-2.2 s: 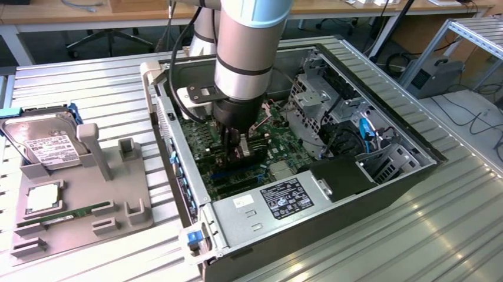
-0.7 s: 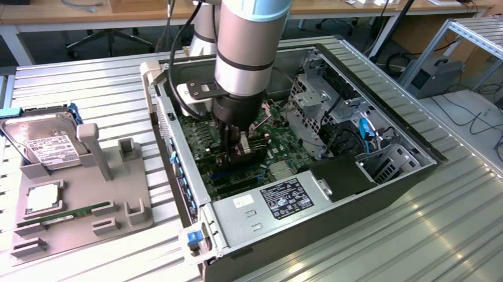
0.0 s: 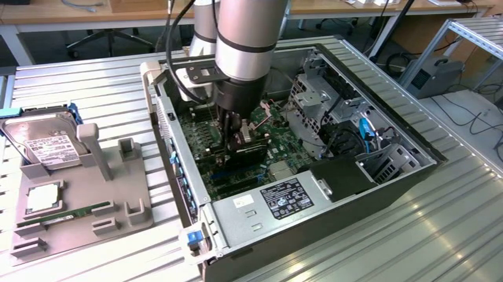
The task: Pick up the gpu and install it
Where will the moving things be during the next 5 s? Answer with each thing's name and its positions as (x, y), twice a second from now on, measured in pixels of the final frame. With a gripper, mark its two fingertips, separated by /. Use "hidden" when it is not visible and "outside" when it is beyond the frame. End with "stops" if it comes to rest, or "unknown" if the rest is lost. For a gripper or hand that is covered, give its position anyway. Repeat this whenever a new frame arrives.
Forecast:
gripper: (226, 145)/(230, 153) (233, 146)/(233, 147) (240, 144)/(240, 145) (243, 143)/(243, 143) (243, 143)/(243, 143) (243, 143)/(243, 143) (243, 143)/(243, 143) (240, 144)/(240, 144) (235, 145)/(235, 145) (229, 147)/(229, 148) (228, 149)/(228, 149)

